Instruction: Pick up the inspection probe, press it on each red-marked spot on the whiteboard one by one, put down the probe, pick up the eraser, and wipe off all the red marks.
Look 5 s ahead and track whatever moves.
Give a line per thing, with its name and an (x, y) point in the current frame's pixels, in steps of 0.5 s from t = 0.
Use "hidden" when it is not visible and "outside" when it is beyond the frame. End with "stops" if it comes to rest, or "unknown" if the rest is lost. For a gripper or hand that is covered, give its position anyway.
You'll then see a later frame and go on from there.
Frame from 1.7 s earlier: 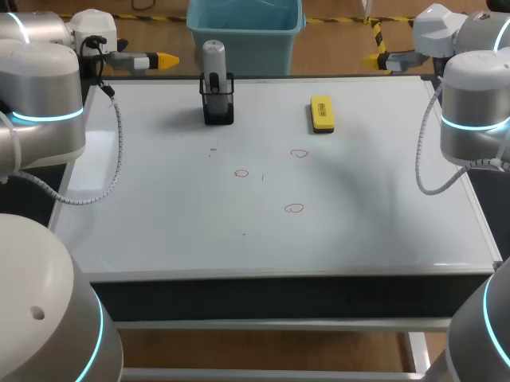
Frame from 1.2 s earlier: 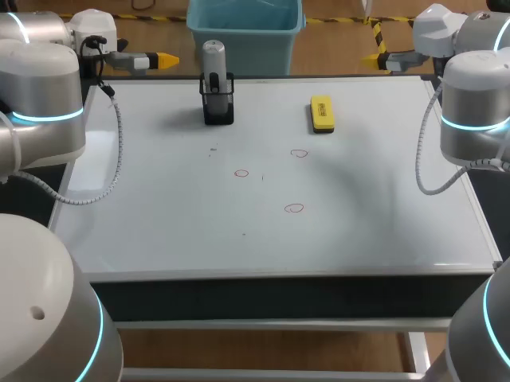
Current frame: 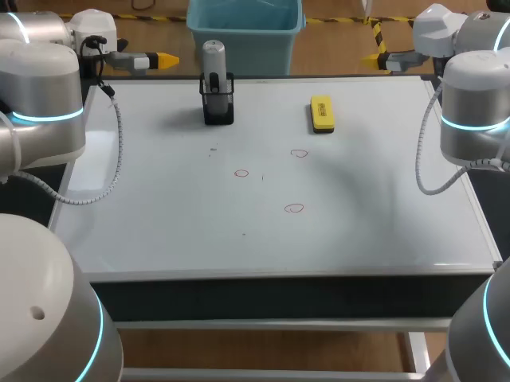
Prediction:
silver cylindrical inspection probe: (216, 79) (216, 79) (216, 79) (216, 79) (216, 79) (216, 79) (216, 79) (216, 79) (216, 78) (215, 75) (214, 63)
robot's left gripper: (149, 50) (150, 50) (164, 48) (174, 54) (190, 55) (207, 57) (221, 59) (226, 59) (226, 61) (225, 58) (225, 45)

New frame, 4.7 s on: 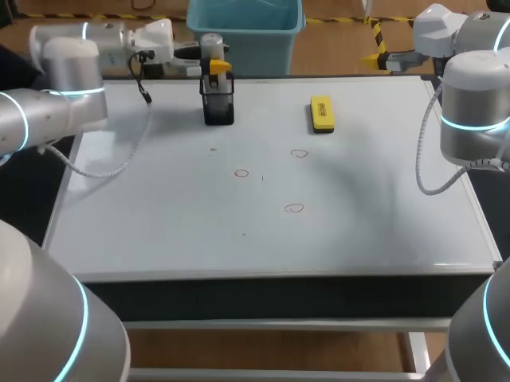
silver cylindrical inspection probe: (214, 72) (214, 56) (205, 43) (180, 49) (152, 70) (134, 86) (130, 90) stops
robot's left gripper: (224, 54) (224, 38) (214, 23) (189, 26) (157, 49) (140, 65) (136, 68) stops
robot's right gripper: (386, 43) (386, 43) (386, 43) (386, 43) (386, 43) (386, 43) (386, 43) (385, 44) (369, 48) (344, 63) (341, 68)

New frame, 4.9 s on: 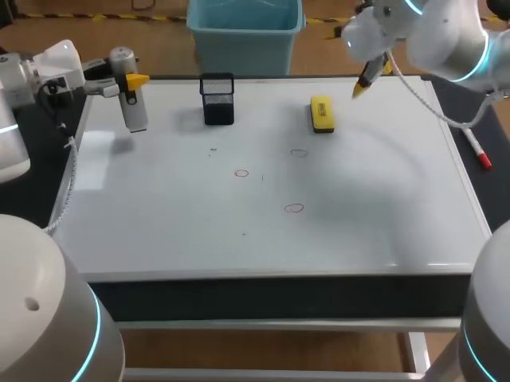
yellow whiteboard eraser: (322, 114) (322, 114) (322, 114) (322, 114) (322, 114) (323, 114) (328, 111) (344, 103) (381, 100) (405, 100) (410, 99)
robot's right gripper: (340, 68) (340, 68) (328, 83) (323, 95) (322, 106) (325, 111) (326, 112) (343, 101) (386, 99) (408, 100) (412, 99)

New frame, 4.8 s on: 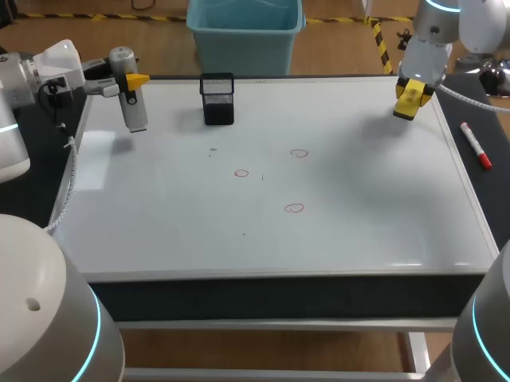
silver cylindrical inspection probe: (130, 90) (130, 90) (130, 90) (133, 91) (148, 97) (178, 111) (204, 123) (222, 131) (231, 134) (236, 136) (238, 138)
robot's left gripper: (136, 68) (136, 68) (136, 68) (136, 68) (153, 73) (186, 93) (215, 103) (235, 110) (241, 114) (248, 118) (251, 120)

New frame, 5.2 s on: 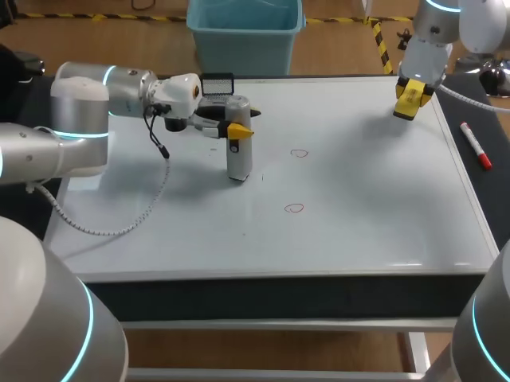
silver cylindrical inspection probe: (239, 138) (238, 138) (221, 127) (180, 106) (135, 93) (112, 86) (104, 86) stops
yellow whiteboard eraser: (410, 99) (410, 99) (410, 99) (410, 99) (410, 99) (410, 99) (410, 99) (397, 98) (345, 109) (295, 145) (266, 164)
robot's left gripper: (251, 120) (250, 120) (235, 109) (188, 84) (141, 71) (118, 64) (109, 64) stops
robot's right gripper: (412, 99) (412, 99) (412, 99) (412, 99) (412, 99) (412, 99) (412, 99) (405, 97) (344, 106) (292, 141) (266, 161)

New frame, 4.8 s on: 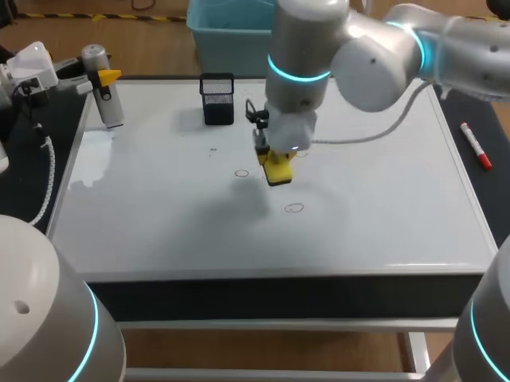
yellow whiteboard eraser: (276, 164) (252, 164) (235, 168) (235, 173) (249, 167) (281, 143) (314, 119) (362, 103) (395, 101) (402, 98) (408, 96)
robot's right gripper: (275, 159) (250, 160) (235, 163) (235, 169) (248, 165) (270, 151) (313, 117) (361, 101) (394, 101) (407, 98) (407, 97)

